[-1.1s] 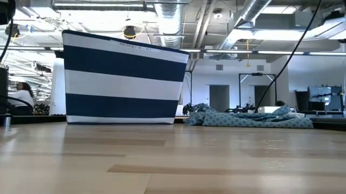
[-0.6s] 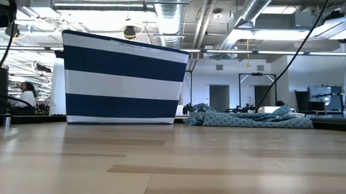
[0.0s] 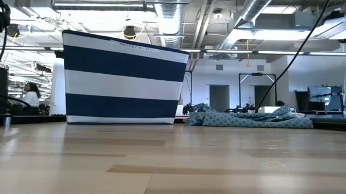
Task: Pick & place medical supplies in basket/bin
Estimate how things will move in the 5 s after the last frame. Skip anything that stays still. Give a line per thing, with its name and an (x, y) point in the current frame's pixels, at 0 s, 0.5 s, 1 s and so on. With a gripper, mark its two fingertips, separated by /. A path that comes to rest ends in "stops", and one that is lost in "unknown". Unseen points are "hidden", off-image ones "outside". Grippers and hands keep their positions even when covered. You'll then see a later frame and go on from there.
robot's left gripper: outside outside outside outside outside outside outside (67, 3)/(66, 3) (67, 18)/(67, 18) (68, 30)/(67, 30) (68, 31)/(68, 31)
robot's right gripper: outside outside outside outside (261, 15)/(254, 19) (264, 27)/(258, 30) (266, 43)/(260, 46) (268, 43)/(262, 46) (262, 55)/(258, 59) (278, 46)/(270, 49) (294, 38)/(284, 43)

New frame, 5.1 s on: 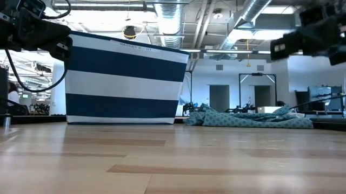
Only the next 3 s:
robot's right gripper: (295, 32)/(285, 36) (266, 36)/(261, 39) (266, 44)/(261, 47) (266, 47)/(261, 51) stops

